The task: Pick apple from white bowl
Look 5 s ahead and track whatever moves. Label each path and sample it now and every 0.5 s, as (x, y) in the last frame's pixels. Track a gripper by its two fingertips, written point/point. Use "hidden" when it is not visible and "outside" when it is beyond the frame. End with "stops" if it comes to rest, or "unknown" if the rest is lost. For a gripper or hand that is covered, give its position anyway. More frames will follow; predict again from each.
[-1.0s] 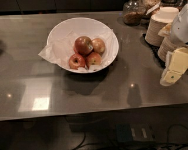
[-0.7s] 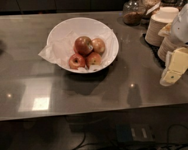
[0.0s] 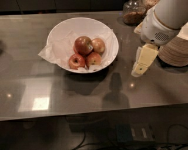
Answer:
robot gripper: (135, 74)/(135, 31) (124, 63)/(123, 20) (115, 58)/(114, 14) (108, 55)/(109, 12) (99, 52)/(100, 10) (92, 52)/(93, 17) (86, 50)/(87, 27) (86, 50)/(86, 28) (85, 51)/(86, 30) (82, 54)/(82, 32) (80, 54)/(80, 34)

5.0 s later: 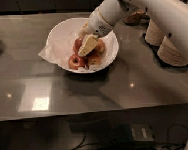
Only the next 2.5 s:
dark red apple: (83, 45) (83, 45) (83, 45) (84, 44) (86, 40) (92, 32)
robot gripper: (80, 54)/(80, 34) (80, 52)/(80, 35) (80, 52)/(80, 35) (80, 51)/(80, 34) (83, 48)/(82, 30) (88, 40)/(88, 20)

